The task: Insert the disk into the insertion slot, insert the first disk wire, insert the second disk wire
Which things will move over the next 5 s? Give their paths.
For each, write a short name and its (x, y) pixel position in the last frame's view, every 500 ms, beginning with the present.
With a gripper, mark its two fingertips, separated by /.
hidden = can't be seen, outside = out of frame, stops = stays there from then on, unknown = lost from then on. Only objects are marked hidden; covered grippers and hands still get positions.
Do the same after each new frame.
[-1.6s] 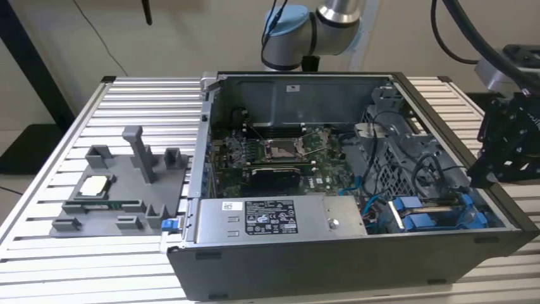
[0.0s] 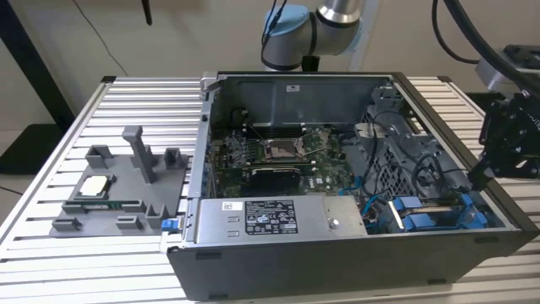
gripper: (475, 179)/(476, 180) (477, 180)/(477, 180) (475, 177)/(479, 185) (472, 180)/(476, 188) (471, 183)/(475, 191) stops

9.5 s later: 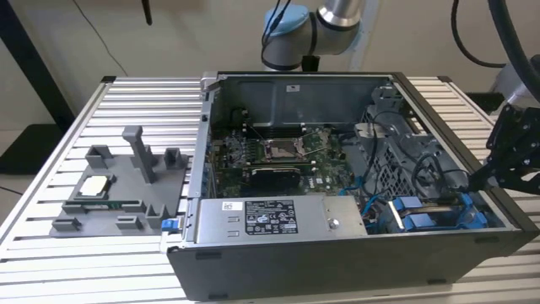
black disk cable: (448, 171) (440, 167) (433, 162) (425, 159) (419, 156) (414, 155) (413, 155) (413, 156) (413, 157) (414, 159) (413, 162)
gripper: (476, 182)/(477, 185) (467, 178)/(468, 182) (460, 172)/(461, 175) (453, 165)/(454, 169) (443, 162)/(443, 165) (435, 163)/(436, 166) (436, 165)/(436, 168) (434, 166)/(435, 170) (435, 167)/(436, 170) (436, 169)/(438, 173) (434, 174)/(435, 178)

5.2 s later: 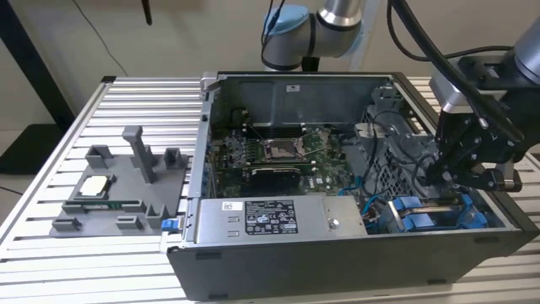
gripper: (433, 176)/(435, 179) (434, 181)/(435, 184) (434, 182)/(436, 185) (437, 183)/(439, 186) (439, 185)/(440, 188) (439, 187)/(441, 190) (440, 186)/(441, 190) (438, 184)/(441, 190) (435, 180)/(439, 189) (433, 174)/(436, 183) (434, 173)/(437, 182)

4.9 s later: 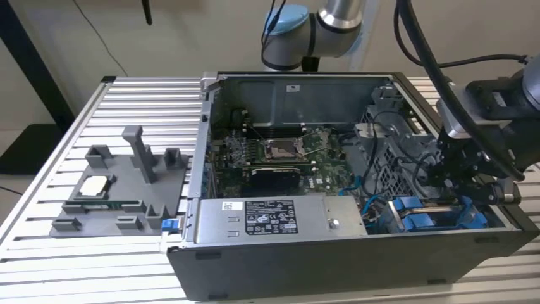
black disk cable: (413, 162) (413, 160) (415, 158) (418, 156) (421, 156) (425, 158) (428, 161) (434, 165) (440, 167) stops
gripper: (434, 174)/(437, 183) (434, 170)/(436, 176) (435, 171)/(437, 175) (439, 165)/(441, 169) (439, 159)/(442, 168) (440, 159)/(443, 169) (447, 161)/(451, 170) (456, 168)/(460, 178) (464, 174)/(468, 184) stops

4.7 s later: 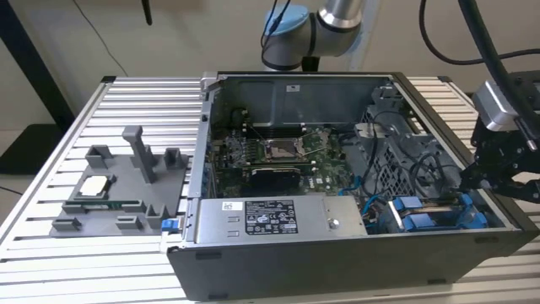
black disk cable: (441, 167) (441, 169) (441, 170) (440, 171) (440, 171) (440, 171) (440, 171) (440, 171) (437, 169) (431, 164) (426, 159)
gripper: (467, 175)/(472, 185) (466, 178)/(470, 188) (465, 181)/(468, 190) (463, 181)/(465, 190) (461, 181)/(464, 190) (462, 182)/(464, 191) (462, 184)/(463, 188) (462, 185)/(463, 188) (465, 179)/(466, 183) (458, 171)/(459, 175) (452, 164)/(453, 167)

